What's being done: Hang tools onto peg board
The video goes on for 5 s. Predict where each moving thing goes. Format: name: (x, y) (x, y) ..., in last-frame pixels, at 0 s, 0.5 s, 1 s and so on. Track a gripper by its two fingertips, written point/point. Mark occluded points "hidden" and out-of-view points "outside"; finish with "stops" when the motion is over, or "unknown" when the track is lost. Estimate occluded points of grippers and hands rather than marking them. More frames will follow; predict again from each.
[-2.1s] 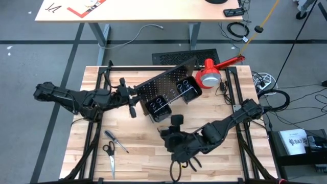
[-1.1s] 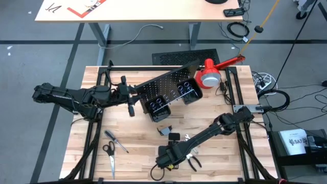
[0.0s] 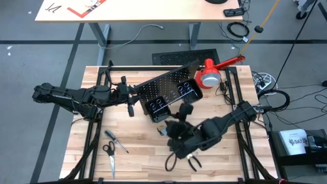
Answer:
metal multi-ring tool holder: (171, 99) (171, 99) (171, 99) (171, 98) (171, 99) (171, 100) (171, 99) (172, 105) stops
robot's right gripper: (165, 121)/(167, 115) (169, 111)/(169, 107) (170, 103)/(169, 100) (172, 97)/(171, 95) (170, 98)/(170, 98) (170, 102)/(170, 102) (170, 102)/(170, 102) (171, 110)/(171, 110) (170, 108)/(170, 108) (168, 104)/(168, 104) (166, 107)/(166, 107)

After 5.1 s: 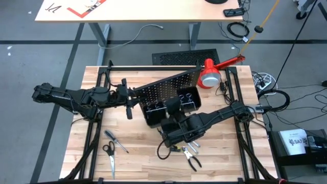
metal multi-ring tool holder: (170, 105) (170, 105) (171, 105) (169, 106) (169, 110) (170, 113) stops
robot's right gripper: (167, 106)/(167, 106) (168, 108)/(168, 108) (168, 107)/(168, 107) (165, 108)/(165, 108) (165, 112)/(163, 110) (165, 119)/(164, 110) (164, 120)/(167, 110) (164, 124)/(166, 113) (165, 120)/(164, 109) (168, 116)/(162, 108) (169, 121)/(166, 110)

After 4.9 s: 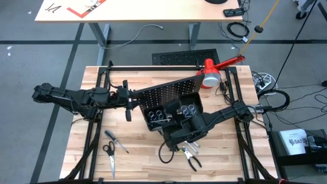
black pegboard with bins: (169, 98) (169, 93) (169, 89) (168, 88) (167, 87) (164, 82) stops
metal multi-ring tool holder: (172, 113) (172, 107) (174, 102) (175, 102) (175, 102) (174, 97) (172, 93) stops
robot's left gripper: (148, 96)/(148, 99) (147, 93)/(148, 96) (147, 90)/(148, 93) (146, 88)/(148, 90) (146, 88)/(147, 91) (143, 84)/(144, 86) (144, 87)/(145, 89) stops
robot's right gripper: (169, 121)/(165, 111) (171, 111)/(169, 102) (171, 106)/(170, 96) (172, 105)/(169, 95) (172, 108)/(169, 98) (172, 104)/(170, 95) (170, 101)/(171, 92) (166, 108)/(174, 98) (164, 101)/(168, 97) (164, 101)/(168, 96) (167, 99)/(171, 95)

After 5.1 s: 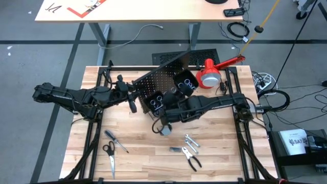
black pegboard with bins: (164, 83) (164, 84) (164, 84) (164, 84) (165, 85) (165, 85) (165, 85) (167, 87) (168, 89) (169, 91) (170, 93)
robot's left gripper: (145, 88)/(146, 90) (145, 88)/(146, 90) (145, 88)/(146, 90) (145, 89)/(146, 91) (146, 88)/(147, 91) (145, 88)/(147, 91) (145, 88)/(146, 91) (146, 89)/(147, 92) (148, 95)/(148, 98) stops
robot's right gripper: (167, 99)/(171, 94) (167, 97)/(168, 97) (167, 100)/(167, 100) (165, 105)/(165, 105) (164, 100)/(164, 100) (165, 97)/(165, 97) (167, 95)/(167, 95) (172, 97)/(172, 97) (174, 99)/(175, 99) (172, 98)/(172, 98) (165, 94)/(165, 94)

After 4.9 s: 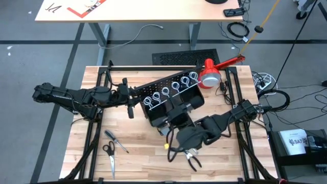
black pegboard with bins: (170, 93) (169, 93) (169, 94) (169, 93) (167, 93) (166, 93) (166, 93) (163, 94) (154, 95) (151, 93) (150, 92)
metal multi-ring tool holder: (172, 91) (165, 88) (165, 82) (190, 72) (201, 74) (195, 85) (172, 100) (162, 96) (154, 96) (151, 88) (149, 83)
robot's left gripper: (148, 96)/(148, 98) (148, 95)/(149, 98) (148, 94)/(149, 97) (148, 93)/(149, 97) (142, 88)/(142, 91) (138, 86)/(138, 89) (140, 89)/(141, 93) (141, 92)/(141, 95) (131, 91)/(132, 94) (126, 90)/(126, 93) (125, 88)/(126, 90)
robot's right gripper: (168, 94)/(168, 94) (153, 95)/(153, 95) (157, 89)/(157, 89) (187, 72)/(187, 72) (206, 73)/(206, 73) (190, 89)/(190, 89) (167, 104)/(167, 104) (158, 100)/(158, 100) (150, 99)/(150, 99) (141, 89)/(141, 89) (145, 89)/(145, 89)

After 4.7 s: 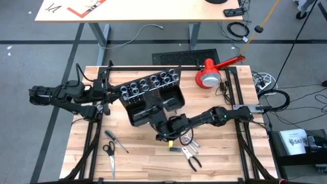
black pegboard with bins: (150, 93) (150, 92) (150, 91) (149, 90) (149, 90) (145, 89) (144, 88) (144, 87) stops
metal multi-ring tool holder: (150, 84) (149, 82) (148, 80) (147, 79) (147, 79) (146, 79) (144, 78) (144, 75) stops
robot's left gripper: (126, 89)/(126, 92) (125, 88)/(126, 90) (125, 87)/(126, 90) (125, 86)/(125, 88) (124, 84)/(125, 87) (121, 82)/(121, 84) (120, 81)/(121, 83) (121, 82)/(122, 84) stops
robot's right gripper: (147, 88)/(147, 88) (145, 86)/(145, 86) (144, 81)/(144, 81) (144, 81)/(144, 81) (143, 81)/(143, 81) (143, 81)/(143, 81) (142, 79)/(142, 79) (142, 75)/(142, 75) stops

